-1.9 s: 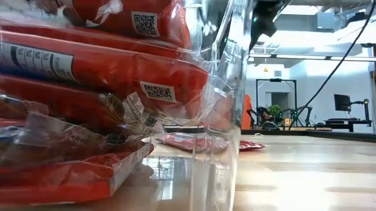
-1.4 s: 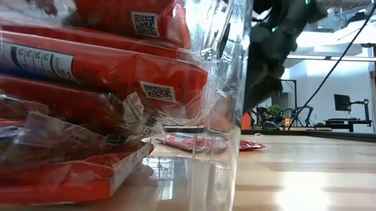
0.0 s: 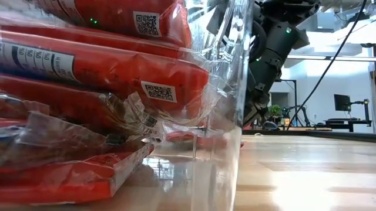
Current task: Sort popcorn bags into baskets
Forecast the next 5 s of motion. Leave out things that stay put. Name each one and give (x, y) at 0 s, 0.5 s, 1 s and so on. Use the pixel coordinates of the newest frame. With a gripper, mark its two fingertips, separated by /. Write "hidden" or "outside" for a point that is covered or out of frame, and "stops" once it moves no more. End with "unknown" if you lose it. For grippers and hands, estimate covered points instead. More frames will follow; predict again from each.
robot's left gripper: (164, 133)/(184, 102) (182, 111)/(194, 88) (194, 85)/(195, 82) outside outside outside outside outside outside outside outside
robot's right gripper: (217, 140)/(218, 140) (210, 119)/(210, 119) (221, 74)/(226, 80) outside/(242, 8) outside outside outside outside outside outside outside

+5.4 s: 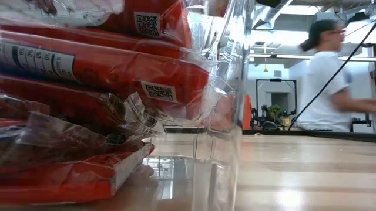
robot's left gripper: outside outside outside outside outside outside outside outside outside outside (75, 1)/outside
robot's right gripper: outside outside outside outside outside outside outside outside outside outside outside/(293, 10)

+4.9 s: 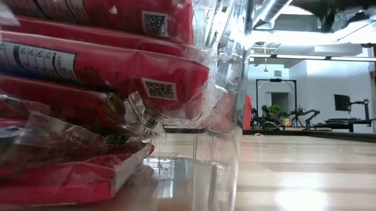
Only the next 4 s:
robot's left gripper: outside (74, 36)/outside (75, 48)/(57, 12) stops
robot's right gripper: outside/(291, 4) (288, 44)/(286, 55) (285, 59)/(286, 69) stops

